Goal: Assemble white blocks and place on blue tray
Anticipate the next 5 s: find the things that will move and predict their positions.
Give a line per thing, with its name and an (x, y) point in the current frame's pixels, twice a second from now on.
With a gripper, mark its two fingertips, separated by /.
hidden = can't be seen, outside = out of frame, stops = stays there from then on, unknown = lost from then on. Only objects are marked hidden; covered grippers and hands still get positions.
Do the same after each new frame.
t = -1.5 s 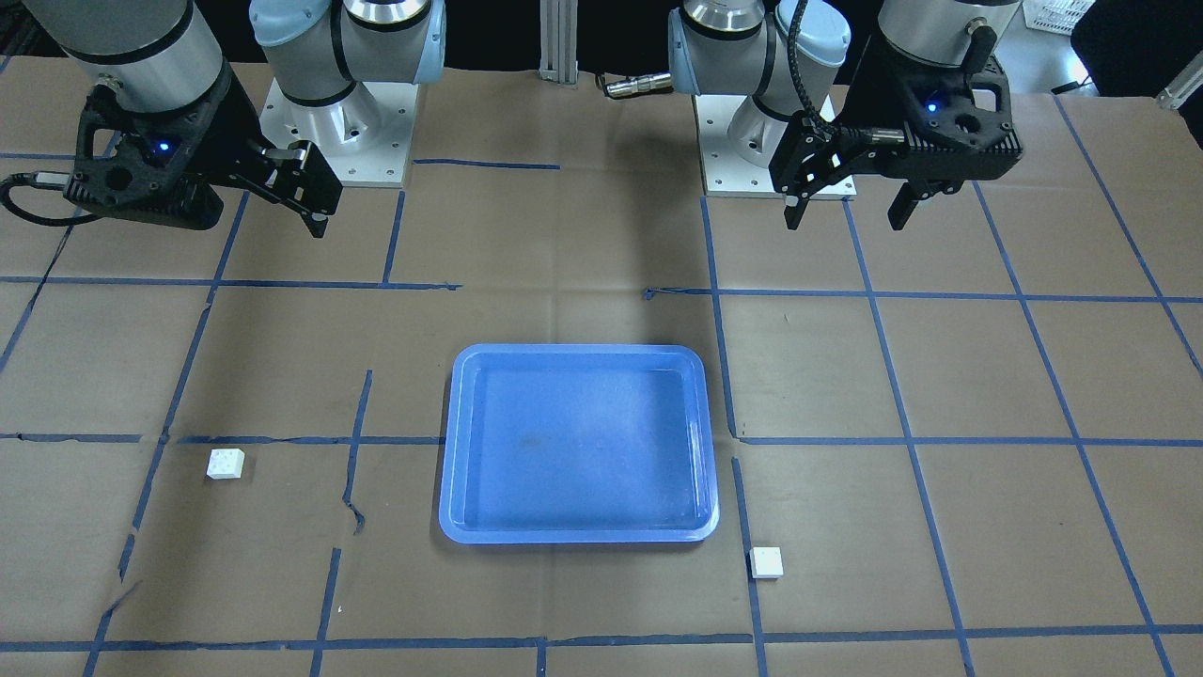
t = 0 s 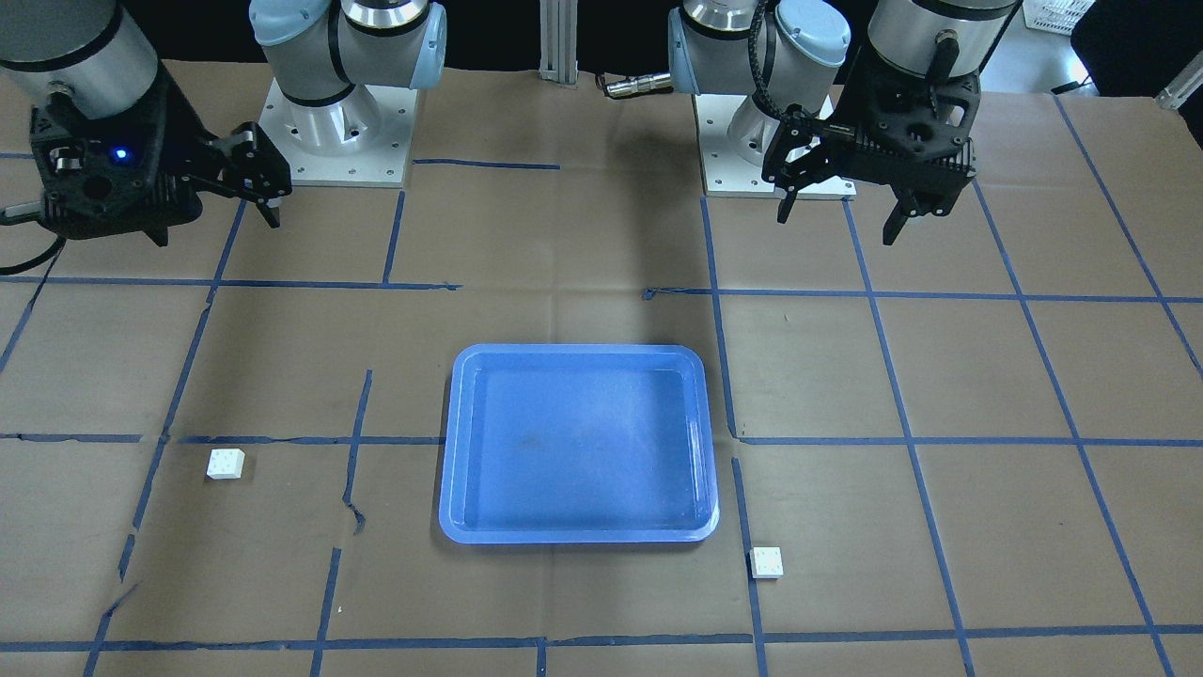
robot's left gripper: (880, 237)/(786, 219) (871, 281)/(792, 231) (848, 328)/(794, 265) (818, 368)/(796, 296) (796, 473)/(777, 399) (811, 554)/(791, 479) (817, 599)/(803, 521) (799, 600)/(789, 524) (782, 596)/(774, 523) (774, 579)/(770, 538) (783, 571)/(779, 542)
robot's right gripper: (274, 221)/(171, 237) (184, 209)/(88, 260) (85, 240)/(5, 315) (70, 290)/(23, 375) (111, 339)/(86, 423) (156, 379)/(137, 456) (191, 413)/(172, 483) (211, 427)/(194, 496) (226, 424)/(212, 491) (227, 427)/(214, 488) (223, 439)/(214, 481)

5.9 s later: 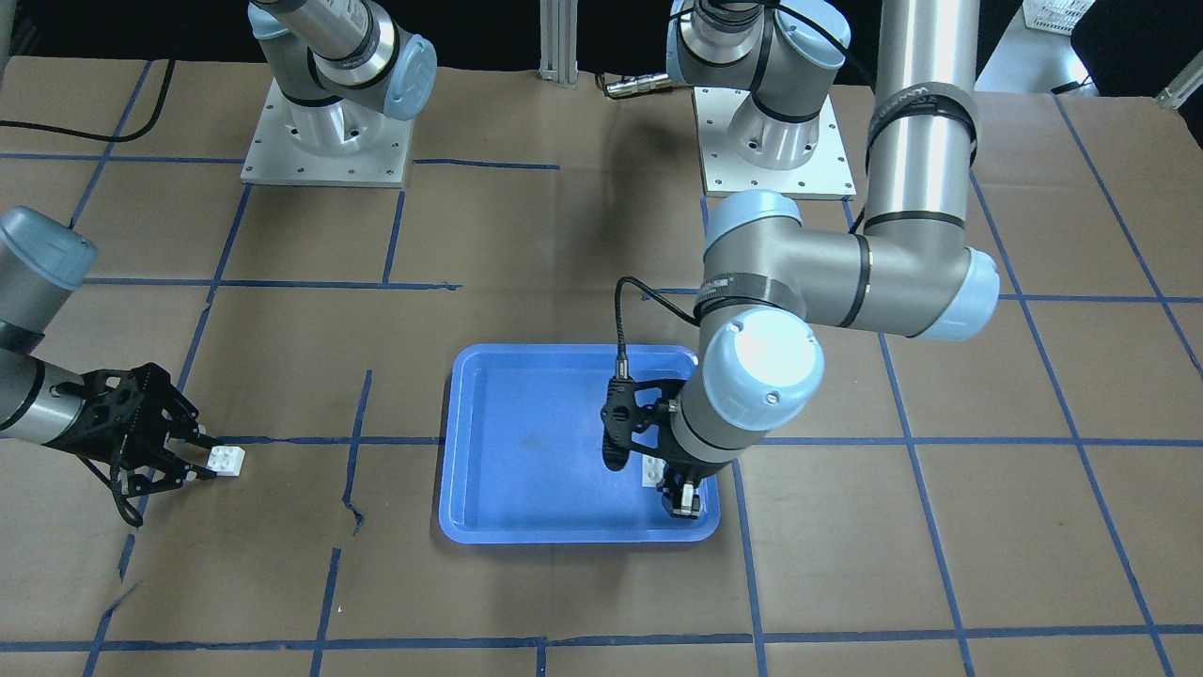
small white block: (656, 472) (633, 459) (610, 445) (594, 436) stops
small white block: (226, 461) (226, 450) (227, 440) (247, 429) (311, 416) (375, 403) (456, 406) (507, 417) (539, 432) (550, 433) (559, 433)
robot's left gripper: (668, 485)/(668, 457) (623, 450)/(625, 425) (602, 453)/(604, 428) (602, 465)/(606, 408) (641, 440)/(639, 371) (714, 357)/(696, 281) (756, 278)/(714, 207) (821, 260)/(737, 211) (856, 235)/(755, 223) (857, 224)/(760, 227) (858, 222)/(760, 226)
robot's right gripper: (218, 449)/(212, 475) (191, 454)/(184, 481) (197, 431)/(191, 459) (230, 415)/(225, 443) (281, 402)/(278, 430) (365, 393)/(363, 421) (448, 398)/(446, 425) (517, 408)/(515, 433) (533, 420)/(532, 444) (545, 424)/(544, 447) (554, 423)/(553, 446)

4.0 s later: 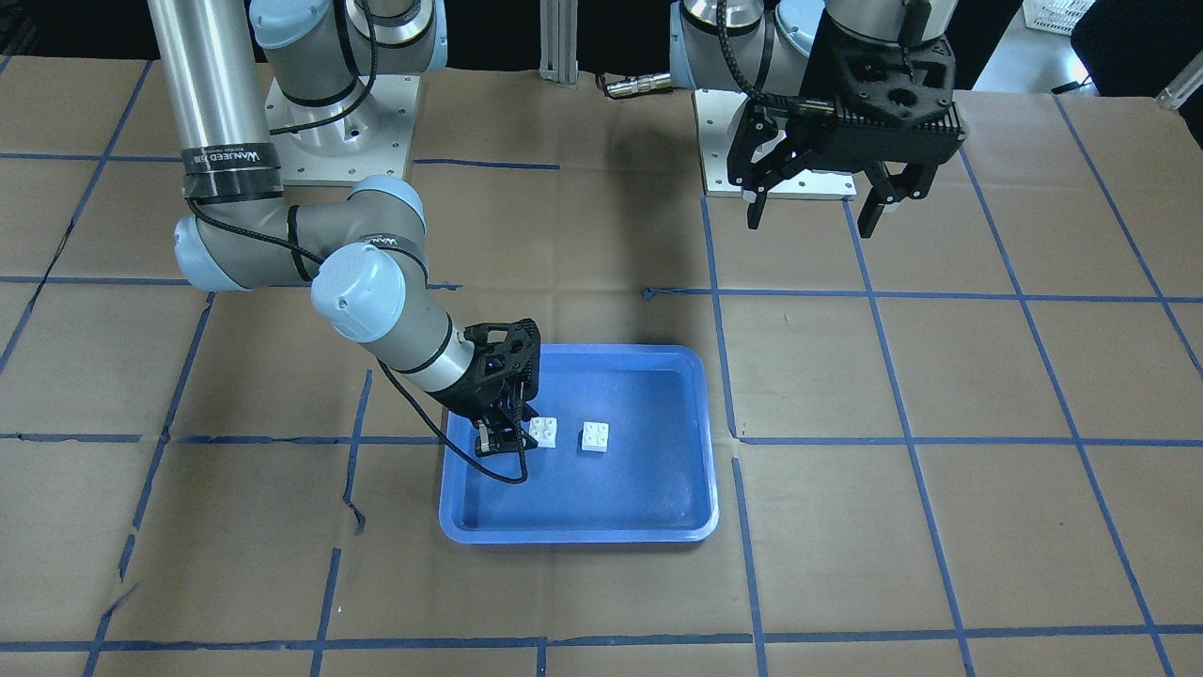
small white block: (541, 433) (550, 433) (560, 433) (566, 433) stops
robot's right gripper: (534, 421)/(532, 445) (546, 424)/(545, 447) (554, 422)/(553, 446) (557, 422)/(556, 445) (558, 421)/(556, 445) (559, 425)/(558, 448) (562, 425)/(560, 448) (564, 423)/(563, 446) (566, 420)/(564, 449) (564, 406)/(561, 466) (563, 407)/(560, 467)

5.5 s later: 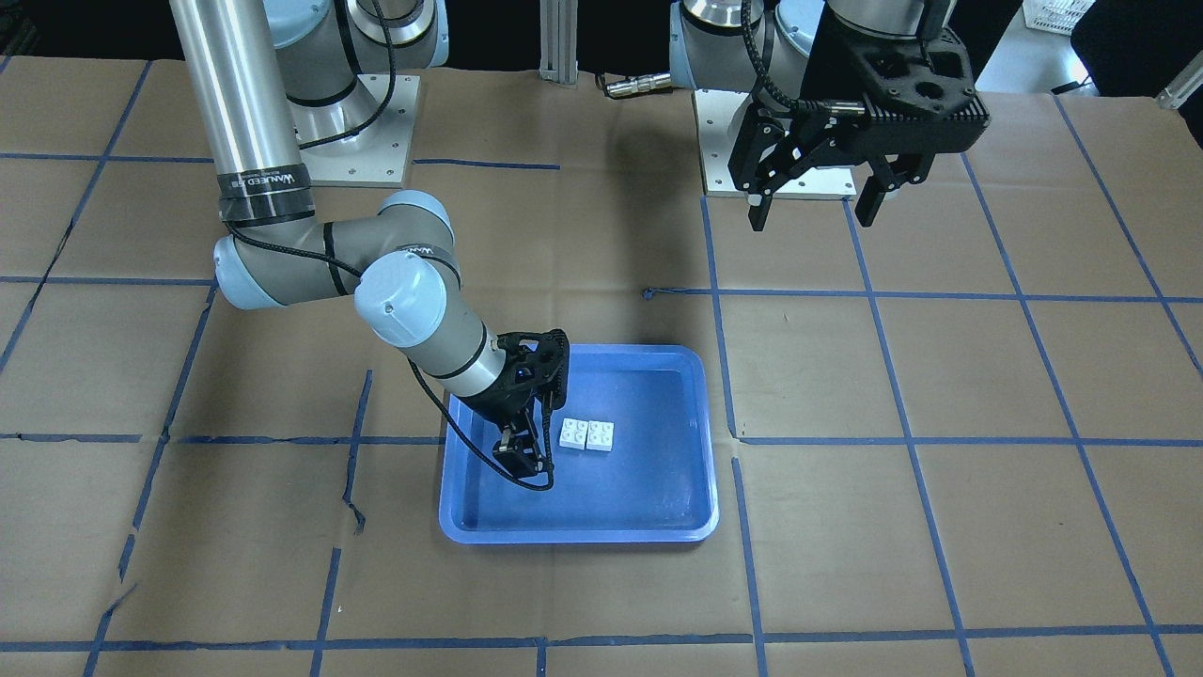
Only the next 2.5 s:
robot's right gripper: (553, 404)/(548, 466) (509, 390)/(497, 455) (414, 352)/(379, 418) (341, 329)/(267, 375) (313, 288)/(219, 306) (299, 272)/(201, 266)

